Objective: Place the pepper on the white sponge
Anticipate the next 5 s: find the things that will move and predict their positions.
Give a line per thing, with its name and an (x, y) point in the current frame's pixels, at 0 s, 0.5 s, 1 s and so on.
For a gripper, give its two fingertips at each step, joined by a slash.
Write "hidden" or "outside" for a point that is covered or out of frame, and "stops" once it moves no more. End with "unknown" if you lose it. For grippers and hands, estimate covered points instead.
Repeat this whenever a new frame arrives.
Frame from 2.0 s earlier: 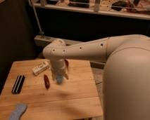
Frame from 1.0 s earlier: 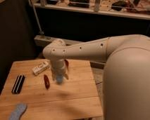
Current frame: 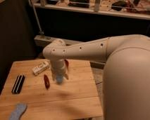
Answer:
dark red pepper: (47, 82) (47, 82) (47, 82) (47, 82) (47, 82) (47, 82) (47, 82) (46, 81) (45, 80) (37, 86) (29, 91)
robot's right gripper: (53, 79)/(68, 77) (53, 79)/(68, 77) (51, 77)/(65, 74) (43, 74)/(57, 71) (38, 75)/(51, 71) (38, 80)/(50, 75) (40, 82)/(52, 77) (44, 82)/(49, 80) (43, 80)/(44, 80) (35, 85)/(36, 84) (27, 93)/(28, 92)

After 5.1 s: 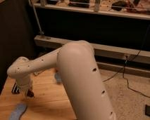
dark red pepper: (27, 92) (19, 101) (15, 107) (14, 110) (14, 110) (14, 111) (14, 111) (16, 110) (17, 108) stops
robot's right gripper: (25, 95)/(26, 94) (18, 103)/(19, 102) (14, 109)/(15, 108) (13, 112)/(13, 111) (13, 112)/(14, 111) (12, 116)/(15, 107) outside/(17, 103) outside/(17, 103) outside/(18, 102) (6, 109)/(17, 91) (19, 87)/(33, 74)

